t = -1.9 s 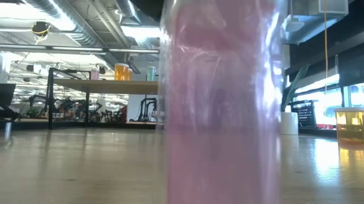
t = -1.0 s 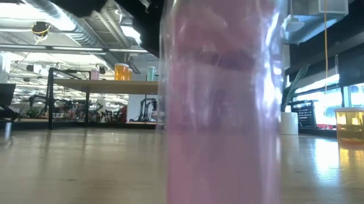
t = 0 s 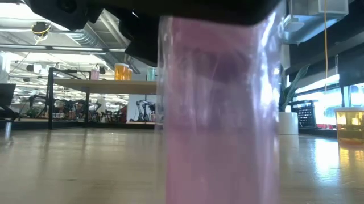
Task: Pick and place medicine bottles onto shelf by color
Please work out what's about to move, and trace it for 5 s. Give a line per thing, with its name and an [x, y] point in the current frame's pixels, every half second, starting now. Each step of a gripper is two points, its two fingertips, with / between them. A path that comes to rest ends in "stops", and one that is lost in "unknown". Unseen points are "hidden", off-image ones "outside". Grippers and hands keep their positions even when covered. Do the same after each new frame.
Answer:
pink medicine bottle: [221, 103] [221, 99] [220, 96] [206, 78] [170, 39] [134, 1] [107, 3] [103, 24] [97, 36] [92, 48] [88, 58]
robot's left gripper: [271, 83]/[277, 10] [270, 78]/[274, 30] [270, 75]/[274, 38] [232, 27]/outside outside outside outside [104, 22]/[110, 20] [87, 36]/[94, 36] [83, 48]/[90, 50] [88, 52]/[95, 53]

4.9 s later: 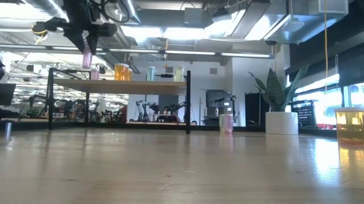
pink medicine bottle: [88, 57] [91, 62] [89, 65] [88, 68] [88, 70] [88, 70] [88, 70] [89, 72] stops
robot's left gripper: [87, 54]/[94, 55] [92, 59]/[98, 59] [86, 61]/[93, 61] [87, 64]/[94, 65] [87, 65]/[94, 66] [87, 66]/[94, 67] [88, 66]/[95, 66] [88, 67]/[95, 67] [88, 68]/[95, 69] [87, 69]/[94, 69] [85, 68]/[95, 69]

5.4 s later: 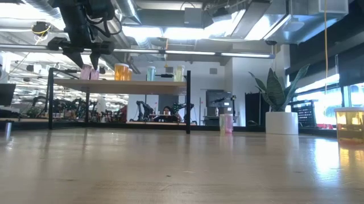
robot's left gripper: [85, 69]/[96, 69] [82, 68]/[94, 69] [78, 70]/[90, 71] [79, 73]/[91, 74] [83, 73]/[94, 74] [79, 74]/[91, 76] [84, 79]/[95, 80] [79, 73]/[91, 74] [77, 56]/[87, 55] [78, 47]/[75, 42] [74, 43]/[70, 35]

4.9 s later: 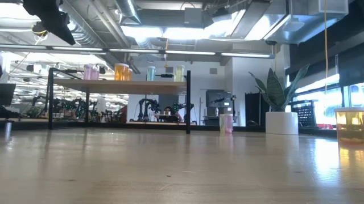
pink medicine bottle: [229, 124] [229, 124] [229, 124] [229, 124] [229, 124] [229, 124] [229, 124] [229, 124] [227, 116] [217, 102] [169, 81]
robot's left gripper: [74, 44]/[69, 36] [76, 42]/[74, 34] [78, 42]/[78, 35] stops
robot's right gripper: outside [216, 28]/[220, 34] [234, 73]/[239, 76] [226, 84]/[230, 87] [222, 88]/[230, 92] [223, 107]/[231, 108] [225, 116]/[233, 116] [228, 118]/[232, 118] [236, 118]/[239, 117] [217, 94]/[219, 97] [172, 71]/[174, 76]

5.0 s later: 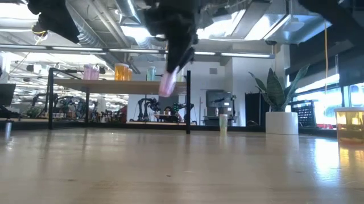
pink medicine bottle: [169, 81] [166, 113] [164, 114] [163, 115] [162, 119] [162, 122] stops
robot's left gripper: [78, 42]/[79, 36] [78, 42]/[78, 35] [78, 42]/[78, 36] [78, 42]/[78, 35] [78, 42]/[78, 36] [78, 42]/[78, 35] [91, 30]/[88, 20] [121, 39]/[116, 31] [142, 66]/[137, 61] [163, 92]/[165, 91] [164, 100]/[165, 99]
robot's right gripper: [172, 71]/[174, 76] [167, 104]/[169, 106] [165, 106]/[165, 108] [164, 106]/[165, 108] [163, 105]/[164, 108] [165, 103]/[166, 105] [167, 61]/[169, 67] outside/[175, 10] outside outside outside

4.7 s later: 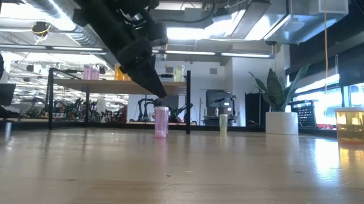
pink medicine bottle: [162, 122] [162, 122] [162, 122] [162, 122] [162, 122] [160, 116] [150, 85] [115, 60] [96, 57] [81, 61] [77, 65]
robot's left gripper: [163, 97]/[165, 97] [163, 103]/[165, 103] [159, 124]/[161, 126] [165, 120]/[166, 122] [165, 120]/[167, 122] [165, 120]/[166, 121] [156, 92]/[157, 90] [118, 54]/[121, 52] [91, 54]/[95, 53] [76, 61]/[81, 62] [78, 65]/[83, 65]

